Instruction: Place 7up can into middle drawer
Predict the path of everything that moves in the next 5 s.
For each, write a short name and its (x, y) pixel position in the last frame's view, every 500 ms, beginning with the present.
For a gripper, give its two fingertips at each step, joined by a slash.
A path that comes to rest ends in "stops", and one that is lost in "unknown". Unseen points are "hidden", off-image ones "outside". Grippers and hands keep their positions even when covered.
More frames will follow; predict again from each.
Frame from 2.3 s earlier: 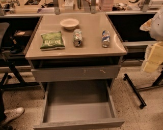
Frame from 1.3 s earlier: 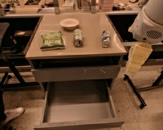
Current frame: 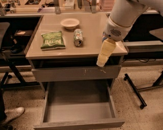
robot gripper with yellow fingers: (100, 66)/(105, 34) (97, 64)/(104, 35) (91, 56)/(100, 31) (84, 47)/(96, 27) (77, 44)/(91, 27) (67, 44)/(85, 27) (64, 44)/(84, 27) (65, 43)/(85, 27) (67, 42)/(87, 28) (67, 42)/(88, 30) (66, 43)/(85, 34)

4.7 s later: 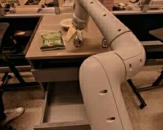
green and silver 7up can: (78, 38) (77, 38) (74, 38) (72, 37) (71, 36) (74, 38) (77, 45) (78, 45) (81, 49) (84, 58) (84, 61)
robot gripper with yellow fingers: (66, 42)/(87, 31) (66, 43)/(84, 35) (70, 43)/(79, 37) (69, 42)/(78, 37) (69, 42)/(76, 36) (73, 44)/(79, 37) (76, 52)/(81, 44) (77, 52)/(82, 44) (79, 56)/(85, 48) (83, 66)/(88, 57) (83, 69)/(88, 60)

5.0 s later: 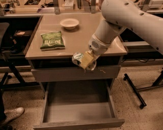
green and silver 7up can: (84, 61) (84, 78) (83, 89) (82, 96) (84, 104) (84, 105) (84, 105) (81, 105) (79, 104) (77, 104) (77, 105)
robot gripper with yellow fingers: (83, 69)/(88, 60) (82, 85)/(87, 77) (81, 95)/(86, 88) (80, 102)/(85, 95) (81, 109)/(86, 102) (81, 109)/(87, 104) (81, 110)/(87, 104) (78, 109)/(84, 104) (75, 108)/(82, 104) (74, 108)/(80, 104) (73, 108)/(80, 104)

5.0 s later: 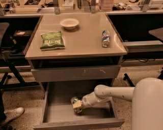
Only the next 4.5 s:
green and silver 7up can: (77, 105) (77, 105) (76, 105) (74, 108) (76, 107) (75, 108) (73, 108) (75, 108) (74, 108) (74, 108)
robot gripper with yellow fingers: (73, 108)/(80, 104) (73, 108)/(80, 104) (72, 108)/(80, 105) (69, 104)/(82, 105) (69, 104)/(83, 104) (72, 106)/(85, 106) (76, 107)/(88, 107) (78, 111)/(90, 110) (86, 109)/(97, 109) (95, 108)/(105, 109)

